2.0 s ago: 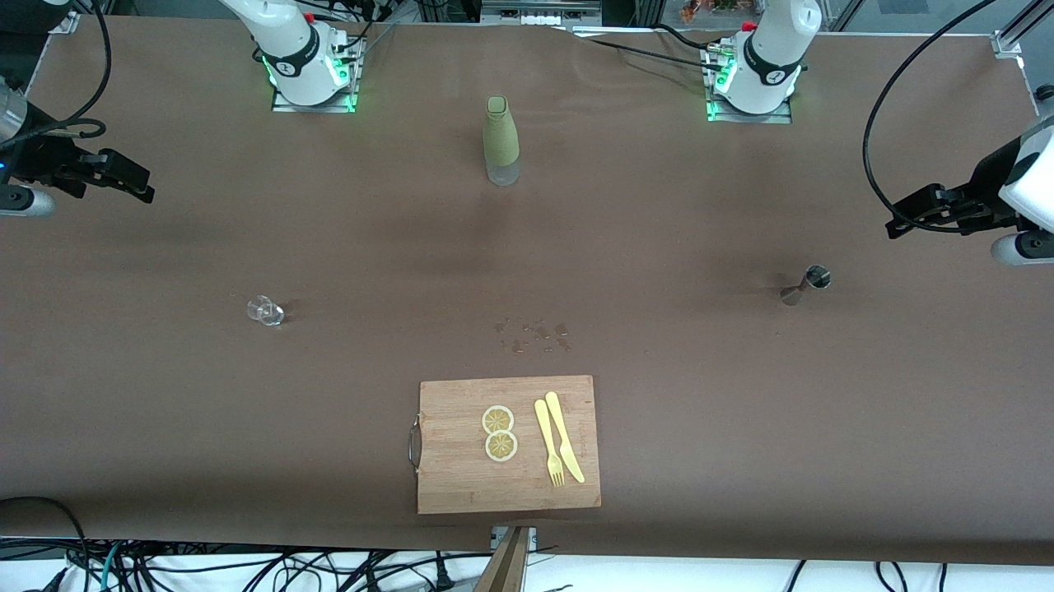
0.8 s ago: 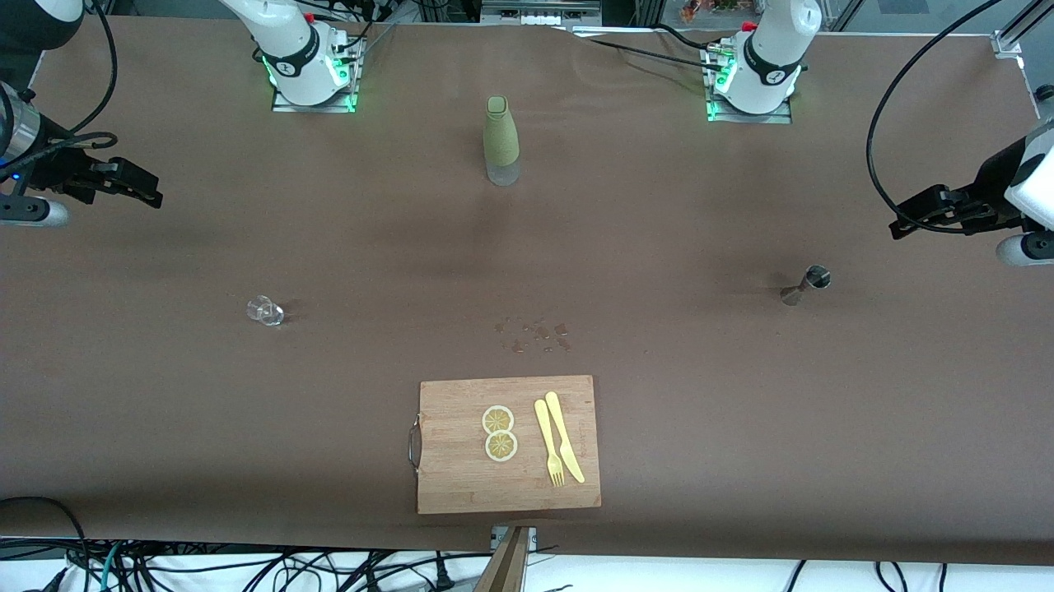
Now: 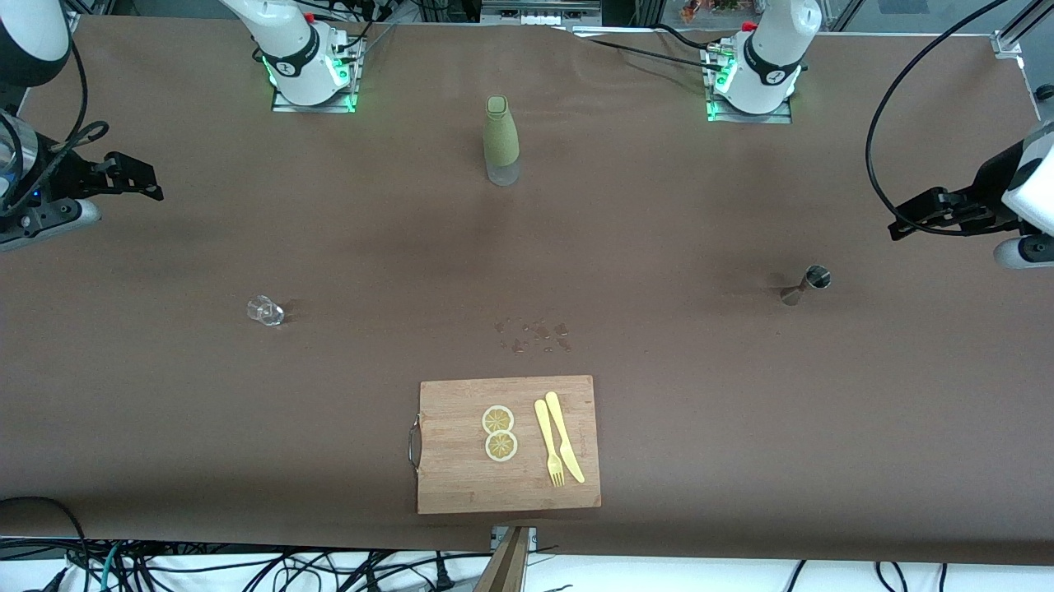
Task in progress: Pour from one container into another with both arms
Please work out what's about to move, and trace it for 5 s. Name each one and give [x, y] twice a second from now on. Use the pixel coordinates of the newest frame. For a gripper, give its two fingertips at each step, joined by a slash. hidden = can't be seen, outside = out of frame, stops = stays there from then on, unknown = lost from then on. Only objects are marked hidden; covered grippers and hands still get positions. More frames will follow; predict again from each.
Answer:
robot's left gripper: [891, 234]/[956, 229] [919, 236]/[981, 231] [974, 202]/[1020, 223] [944, 202]/[952, 243] [874, 235]/[876, 279] [844, 244]/[848, 286] [814, 255]/[817, 296] [804, 261]/[806, 303] [801, 261]/[803, 302] [795, 271]/[796, 292] [798, 283]/[799, 293]
robot's right gripper: [99, 214]/[157, 196] [94, 226]/[143, 197] [112, 242]/[144, 201] [144, 271]/[158, 225] [197, 313]/[207, 268] [223, 326]/[239, 284] [249, 329]/[269, 289] [271, 332]/[290, 294] [275, 331]/[291, 298] [284, 321]/[286, 316] [295, 328]/[297, 322]

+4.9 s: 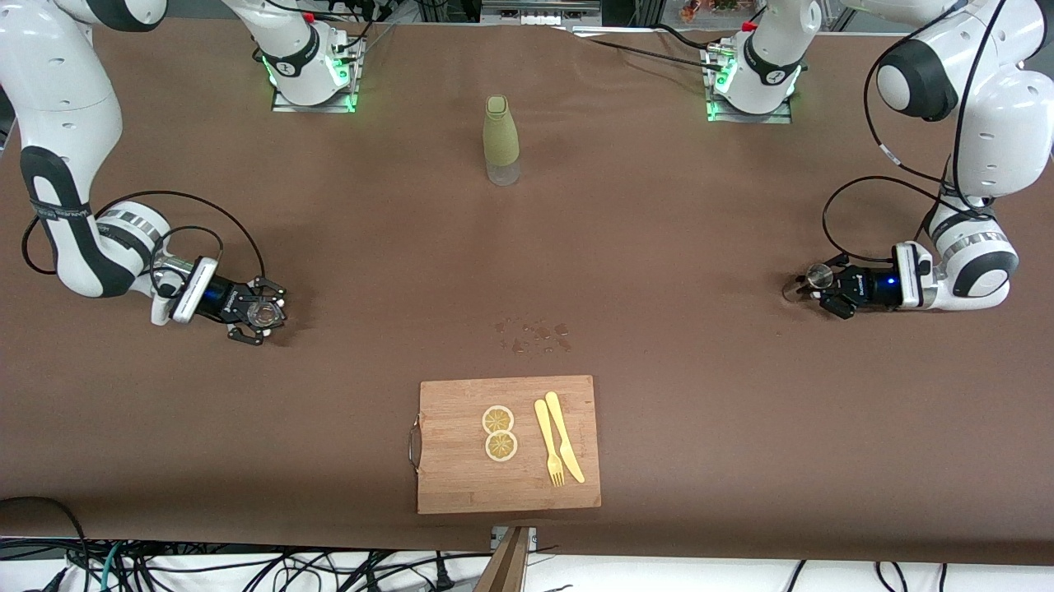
small clear glass cup: [265, 314] [324, 315] [410, 314] [481, 309] [513, 300] [525, 294] [530, 290] stops
metal jigger: [805, 286] [779, 293] [705, 305] [639, 320] [590, 319] [564, 312] [551, 306] stops
robot's left gripper: [797, 281]/[798, 291] [786, 286]/[786, 295] [707, 298]/[705, 308] [631, 320]/[630, 330] [574, 315]/[574, 325] [557, 307]/[556, 317] [542, 302]/[542, 311] stops
robot's right gripper: [291, 327]/[293, 321] [342, 328]/[343, 322] [430, 319]/[429, 313] [507, 313]/[507, 306] [529, 306]/[530, 300] [529, 300]/[530, 294] [535, 295]/[536, 289] [529, 295]/[530, 289] stops

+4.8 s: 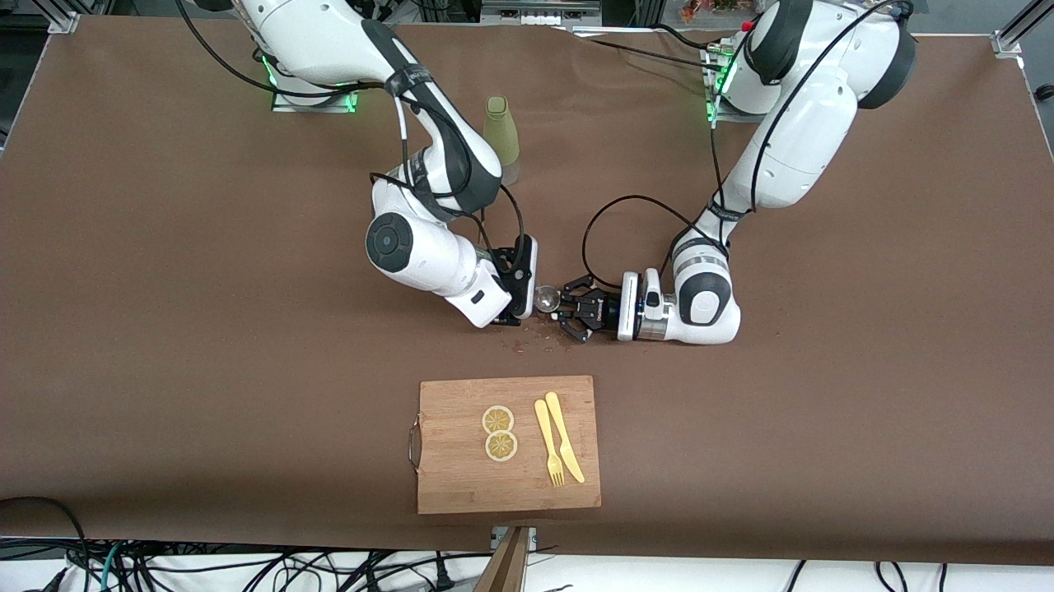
small clear glass cup: [532, 291] [538, 293] [538, 292] [538, 291] [532, 294] [475, 304] [388, 311] [334, 313] [303, 315] stops
metal jigger: [548, 306] [548, 306] [548, 306] [548, 306] [555, 309] [598, 318] [676, 324] [747, 314] [799, 300] stops
robot's left gripper: [540, 300]/[539, 310] [540, 300]/[539, 310] [539, 300]/[538, 310] [539, 300]/[538, 310] [542, 302]/[541, 312] [583, 318]/[583, 328] [671, 324]/[671, 334] [750, 313]/[750, 323] [789, 299]/[790, 308] stops
robot's right gripper: [525, 300]/[525, 294] [532, 301]/[533, 295] [532, 302]/[533, 296] [536, 301]/[537, 295] [543, 302]/[544, 295] [501, 307]/[501, 301] [399, 313]/[398, 306] [344, 319]/[343, 313] [330, 321]/[329, 316] [329, 316]/[329, 311] [315, 330]/[314, 298]

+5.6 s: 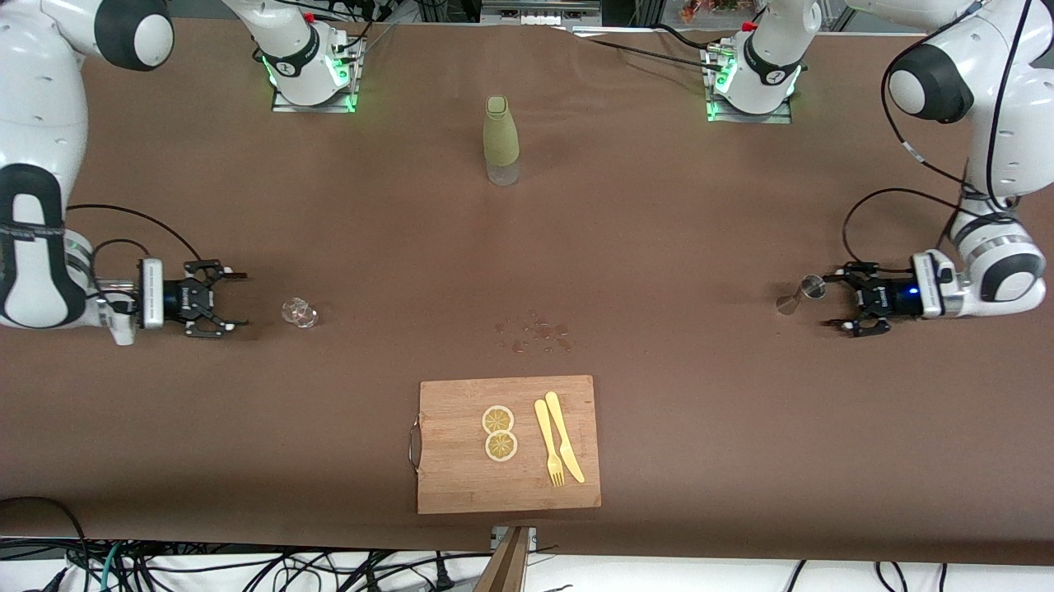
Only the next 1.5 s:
robot's left gripper: [823, 281]/[829, 321] [914, 258]/[916, 302] [960, 242]/[973, 275] [964, 243]/[1005, 274]
robot's right gripper: [247, 319]/[245, 277] [184, 290]/[183, 243] [133, 251]/[151, 207] [110, 227]/[141, 188]

